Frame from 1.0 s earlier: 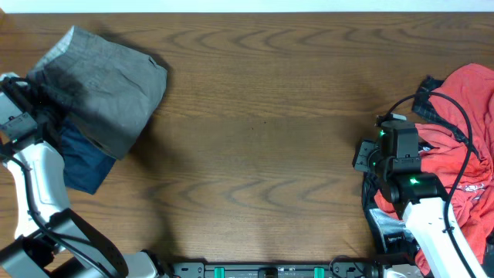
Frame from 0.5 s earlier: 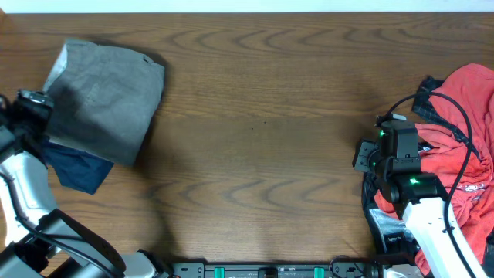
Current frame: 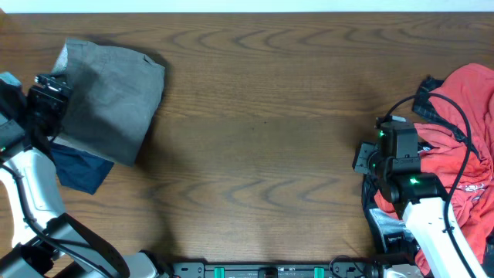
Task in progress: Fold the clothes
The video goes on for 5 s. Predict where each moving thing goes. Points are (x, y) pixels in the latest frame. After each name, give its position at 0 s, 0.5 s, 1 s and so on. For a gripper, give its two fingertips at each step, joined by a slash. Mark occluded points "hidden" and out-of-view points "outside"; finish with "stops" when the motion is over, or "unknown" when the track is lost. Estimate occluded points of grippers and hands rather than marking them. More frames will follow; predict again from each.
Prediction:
robot's left gripper: (57, 102)/(68, 76) (51, 139)/(62, 111) (38, 107)/(53, 76) (129, 105)/(158, 85) (167, 176)/(204, 168) (153, 182)/(193, 177) (112, 202)/(158, 198) stops
robot's right gripper: (358, 148)/(377, 152) (358, 154)/(377, 159) (355, 154)/(377, 159) (341, 155)/(363, 159) (332, 185)/(367, 193) (342, 176)/(379, 185) (366, 170)/(407, 180) (367, 173)/(407, 183) (371, 176)/(413, 185) (360, 156)/(402, 155) (351, 157)/(394, 153)

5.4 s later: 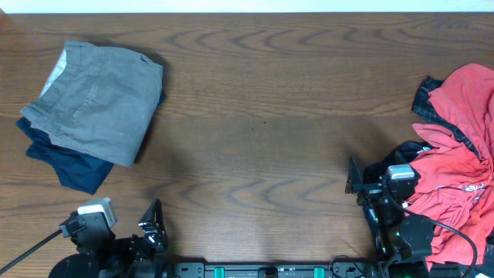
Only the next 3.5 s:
robot's left gripper: (113, 206)/(159, 200) (113, 206)/(159, 200) (110, 206)/(156, 199) (119, 170)/(161, 163) (130, 157)/(169, 152) (134, 158)/(173, 155) stops

